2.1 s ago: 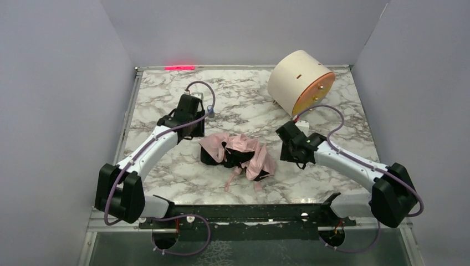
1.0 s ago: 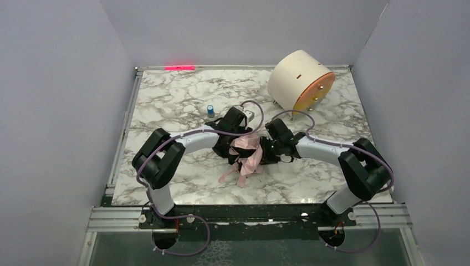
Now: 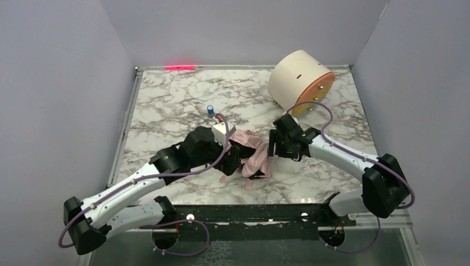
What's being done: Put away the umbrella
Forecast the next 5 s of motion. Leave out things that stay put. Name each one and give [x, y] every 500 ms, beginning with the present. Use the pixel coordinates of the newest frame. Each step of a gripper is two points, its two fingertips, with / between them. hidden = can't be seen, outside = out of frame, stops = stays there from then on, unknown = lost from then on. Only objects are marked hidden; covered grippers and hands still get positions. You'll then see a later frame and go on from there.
robot's left gripper: [224, 151]/[241, 163] [232, 161]/[247, 177] [232, 159]/[244, 176] [236, 157]/[241, 164] [238, 156]/[241, 161] [235, 146]/[250, 159] [223, 146]/[240, 156] [220, 147]/[237, 157] [222, 150]/[239, 160] [234, 156]/[250, 166] [236, 159]/[242, 163]
robot's right gripper: [269, 154]/[283, 156] [260, 156]/[274, 158] [258, 159]/[272, 161] [258, 159]/[271, 161] [265, 151]/[278, 155] [269, 148]/[280, 151] [259, 167]/[271, 170] [267, 162]/[268, 162] [278, 154]/[278, 154] [275, 156]/[275, 156] [284, 155]/[284, 155]

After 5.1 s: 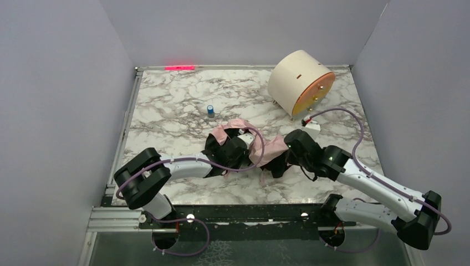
pink and black folding umbrella: [248, 146] [242, 142] [233, 136] [230, 134] [228, 134] [225, 131] [225, 129] [227, 127] [228, 125] stops
robot's left gripper: [237, 159]/[240, 162] [232, 155]/[236, 158] [224, 150]/[228, 151] [223, 149]/[227, 150] [222, 150]/[226, 151] [215, 146]/[219, 147] [210, 141]/[215, 142] [209, 136]/[213, 138] [215, 135]/[219, 136] stops
robot's right gripper: [288, 153]/[288, 153] [271, 150]/[276, 149] [270, 154]/[281, 155] [251, 166]/[262, 165] [253, 164]/[257, 163] [281, 167]/[281, 167] [313, 149]/[313, 149] [319, 151]/[321, 152] [309, 140]/[315, 143] [273, 162]/[273, 162] [260, 156]/[260, 156]

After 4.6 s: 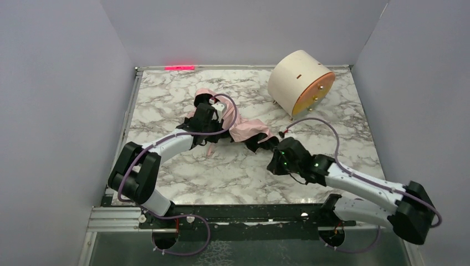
pink and black folding umbrella: [228, 123] [226, 122] [223, 120] [221, 119] [226, 121] [240, 134] [243, 139] stops
robot's left gripper: [216, 134]/[220, 136] [217, 134]/[221, 136] [218, 134]/[222, 136] [223, 136]/[226, 138] [226, 138]/[229, 141] [228, 142]/[230, 145] stops
robot's right gripper: [269, 166]/[269, 166] [258, 152]/[258, 152] [257, 149]/[257, 149] [237, 144]/[237, 144] [237, 157]/[238, 156] [255, 148]/[262, 144] [260, 157]/[270, 155] [267, 167]/[276, 166] [261, 152]/[271, 149] [244, 150]/[252, 139] [249, 145]/[253, 140]

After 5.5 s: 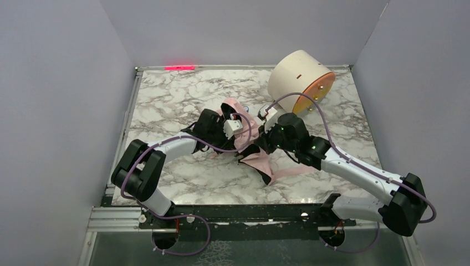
pink and black folding umbrella: [244, 140] [244, 141] [245, 143] [246, 151] stops
robot's left gripper: [230, 144]/[232, 148] [230, 144]/[231, 148] [229, 145]/[231, 149] [229, 133]/[236, 153] [213, 132]/[229, 146] [210, 157]/[225, 155] [213, 151]/[228, 148] [217, 149]/[228, 148] [219, 149]/[230, 149] [218, 145]/[231, 146] [215, 149]/[224, 148]
robot's right gripper: [255, 142]/[255, 142] [265, 163]/[265, 163] [261, 160]/[272, 155] [258, 143]/[270, 140] [250, 130]/[262, 125] [238, 126]/[253, 118] [231, 127]/[242, 119] [242, 129]/[243, 128] [255, 157]/[255, 157] [255, 171]/[265, 166] [271, 136]/[275, 135]

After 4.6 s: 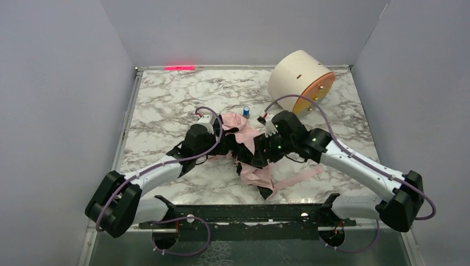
robot's left gripper: [217, 143]/[231, 144] [215, 152]/[222, 152] [221, 153]/[226, 152] [218, 146]/[226, 146] [221, 102]/[235, 105] [230, 120]/[246, 127] [237, 148]/[251, 157] [239, 152]/[252, 158] [240, 153]/[253, 159] [249, 158]/[258, 162] [250, 159]/[250, 159]
robot's right gripper: [252, 163]/[262, 158] [273, 138]/[277, 138] [264, 144]/[267, 143] [267, 151]/[270, 150] [265, 132]/[269, 131] [263, 133]/[272, 132] [267, 141]/[280, 138] [259, 145]/[267, 135] [256, 144]/[259, 137] [256, 139]/[256, 139] [257, 138]/[257, 138]

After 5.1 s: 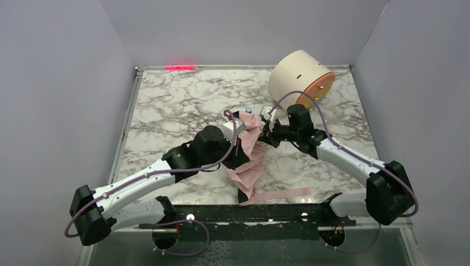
robot's left gripper: [250, 160]/[250, 160] [244, 171]/[244, 171] [245, 178]/[245, 178] [242, 176]/[242, 176] [235, 153]/[235, 153] [241, 152]/[241, 152] [225, 168]/[236, 171] [227, 182]/[239, 185] [232, 175]/[243, 177] [243, 174]/[246, 175] [238, 178]/[252, 187]
robot's right gripper: [257, 138]/[257, 138] [257, 137]/[257, 136] [263, 139]/[265, 133] [255, 137]/[256, 137] [247, 171]/[247, 171] [250, 186]/[251, 186] [252, 171]/[257, 166] [250, 170]/[257, 166] [249, 170]/[256, 166] [250, 172]/[257, 169] [250, 174]/[257, 171]

